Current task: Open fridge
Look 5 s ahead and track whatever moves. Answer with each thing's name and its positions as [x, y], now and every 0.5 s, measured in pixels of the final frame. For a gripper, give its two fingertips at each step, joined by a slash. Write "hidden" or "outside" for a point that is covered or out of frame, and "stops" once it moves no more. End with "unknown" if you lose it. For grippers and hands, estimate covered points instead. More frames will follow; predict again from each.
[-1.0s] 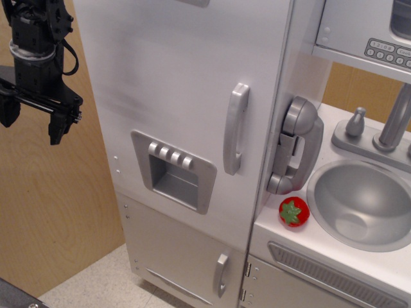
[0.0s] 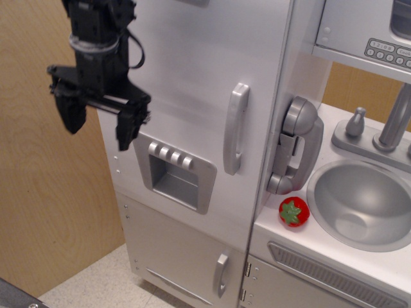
silver upper fridge door: [185, 110] [185, 110] [185, 110] [185, 110] [183, 112] [174, 116] [152, 125] [143, 127] [143, 127] [139, 128] [132, 129]
black gripper: [73, 133]/[123, 150] [140, 126]/[190, 143] [185, 121]/[235, 137] [205, 127]/[250, 142] [214, 137]/[241, 147] [186, 151]/[207, 159] [100, 163]/[142, 182] [131, 202]/[187, 237] [211, 217]/[271, 249] [212, 184]/[270, 213] [180, 164]/[232, 194]

